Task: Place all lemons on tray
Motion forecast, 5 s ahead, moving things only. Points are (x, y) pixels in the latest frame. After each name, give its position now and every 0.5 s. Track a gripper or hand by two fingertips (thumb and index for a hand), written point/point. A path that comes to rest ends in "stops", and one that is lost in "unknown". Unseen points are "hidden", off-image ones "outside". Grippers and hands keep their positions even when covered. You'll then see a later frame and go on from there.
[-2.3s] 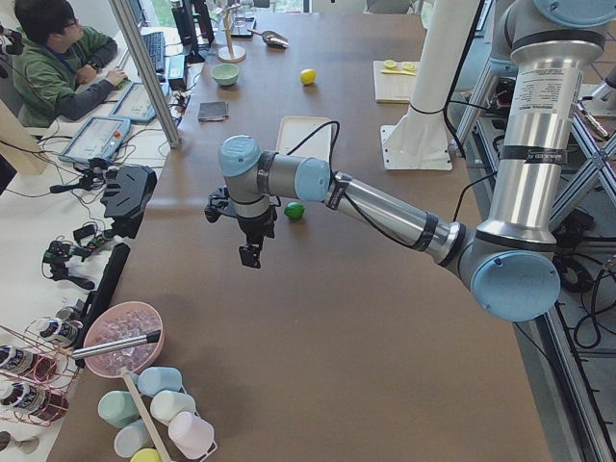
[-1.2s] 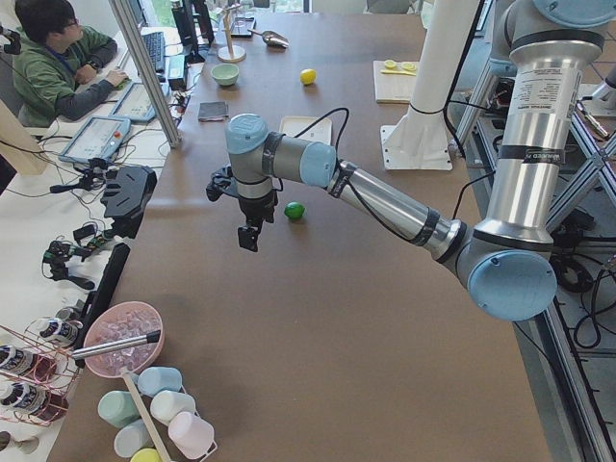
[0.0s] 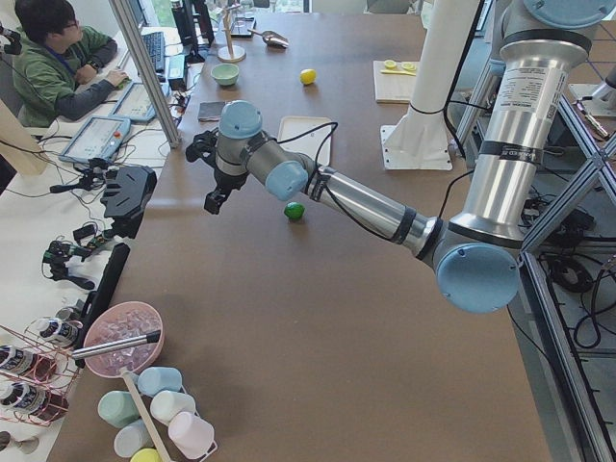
green lime: (295, 211) hidden hidden hidden (295, 211) (293, 199) (292, 182) (290, 164) hidden hidden hidden
robot's left gripper: (216, 212)/(236, 190) (247, 223)/(261, 200) (282, 224)/(290, 201) (298, 217)/(301, 195) (299, 221)/(302, 200) (296, 219)/(298, 202) (293, 206)/(296, 195) (290, 175)/(292, 163) (298, 156)/(300, 146) (294, 159)/(298, 140) (272, 177)/(282, 158)
robot's right gripper: outside outside (315, 7)/outside (313, 9)/(315, 2) (313, 10)/(315, 2) (313, 10)/(314, 2) (313, 10)/(314, 2) (313, 10)/(314, 2) (313, 9)/(314, 2) (311, 11)/(312, 4) (305, 25)/(304, 17)

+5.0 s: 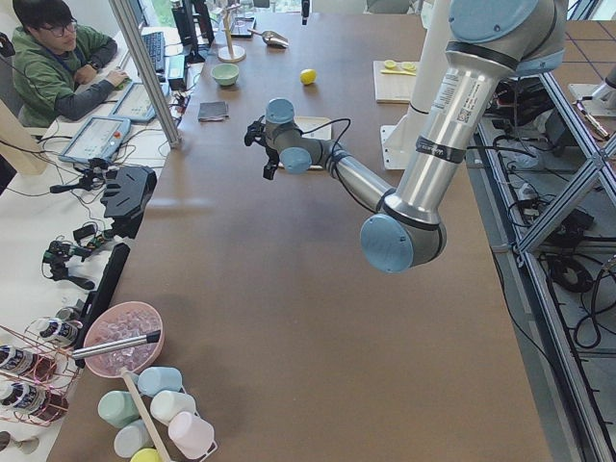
yellow lemon: (308, 76) (308, 76) (308, 76) (308, 76) (307, 78) (305, 86) (301, 105) (297, 122) (294, 131) (293, 137) (293, 137)
hand on the left: (79, 78)/(79, 83) (79, 78)/(79, 83) (79, 78)/(79, 83) (79, 78)/(79, 83) (77, 69)/(76, 72) (68, 35)/(66, 29) (66, 21)/(61, 10) (68, 23)/(63, 12) stops
robot's left gripper: (270, 179)/(281, 160) (263, 188)/(276, 169) (263, 189)/(276, 170) (263, 188)/(276, 169) (263, 188)/(276, 169) (263, 187)/(276, 169) (264, 187)/(276, 168) (264, 187)/(277, 168) (264, 188)/(277, 169) (259, 193)/(272, 174) (230, 213)/(249, 195)
robot's right gripper: (304, 27)/(303, 19) (301, 57)/(295, 45) (311, 71)/(301, 60) (313, 81)/(303, 72) (311, 85)/(302, 76) (308, 88)/(303, 82) (302, 112)/(302, 106) (291, 130)/(295, 121) (283, 106)/(287, 97) (282, 63)/(281, 55) (296, 19)/(292, 11)

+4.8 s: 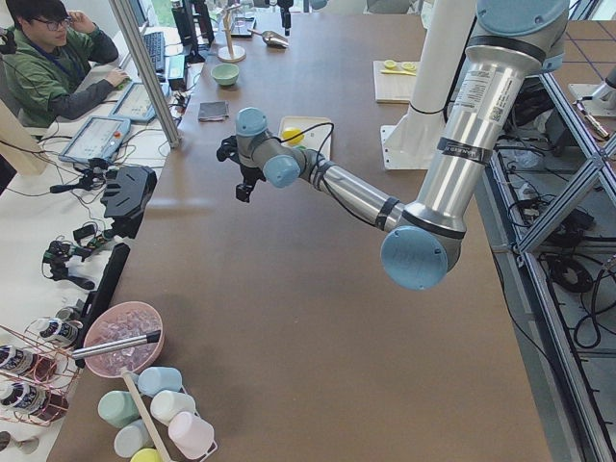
robot's left gripper: (247, 201)/(262, 182) (216, 231)/(237, 210) (234, 287)/(255, 260) (254, 327)/(270, 295) (255, 329)/(271, 296) (252, 324)/(269, 293) stops
robot's right gripper: (287, 39)/(284, 31) (305, 8)/(301, 0) (321, 4)/outside (323, 6)/outside (323, 7)/outside (324, 8)/(322, 1) stops

